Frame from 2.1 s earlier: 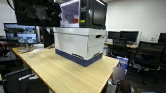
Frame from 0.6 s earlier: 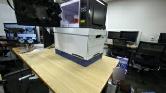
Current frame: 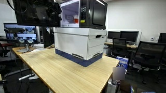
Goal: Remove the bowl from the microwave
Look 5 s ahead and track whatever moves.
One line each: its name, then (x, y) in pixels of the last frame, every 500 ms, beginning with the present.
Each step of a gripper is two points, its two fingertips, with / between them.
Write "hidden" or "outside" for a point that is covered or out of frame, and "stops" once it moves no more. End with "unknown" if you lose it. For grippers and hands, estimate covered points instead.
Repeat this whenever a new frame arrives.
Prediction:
black robot gripper: (56, 22)/(61, 20) (56, 22)/(61, 20) (56, 22)/(62, 19) (58, 20)/(66, 17) (60, 21)/(69, 17) (62, 20)/(70, 17) (63, 17)/(71, 13) (65, 15)/(73, 11) (67, 15)/(75, 9) (69, 15)/(77, 9) (71, 17)/(78, 11)

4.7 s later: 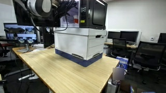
red and white noodle bowl: (79, 19) (79, 19) (79, 19) (78, 18) (76, 17) (72, 17) (66, 19) (60, 33) (55, 48) (51, 58) (51, 58)
black robot gripper: (70, 15)/(78, 9) (72, 18)/(78, 12) (74, 19)/(78, 14) (75, 18)/(76, 14) (72, 19)/(73, 17) (68, 21)/(69, 20) (62, 21)/(64, 20) (60, 22)/(62, 21) (57, 23)/(60, 21) (55, 24)/(59, 22) (53, 21)/(59, 19)

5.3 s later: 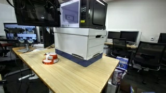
black microwave door: (37, 12) (37, 12) (37, 12) (37, 12) (37, 12) (37, 12) (37, 12) (38, 12) (46, 11) (58, 11) (65, 12)

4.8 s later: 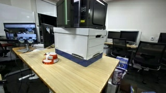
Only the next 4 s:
black microwave door: (65, 12) (65, 12) (64, 12) (66, 12) (67, 13) stops
black robot gripper: outside outside outside (63, 4)/(69, 1) (64, 5)/(70, 3) (66, 7)/(71, 5) (65, 14)/(71, 12) (63, 23)/(68, 23) (54, 30)/(59, 30)

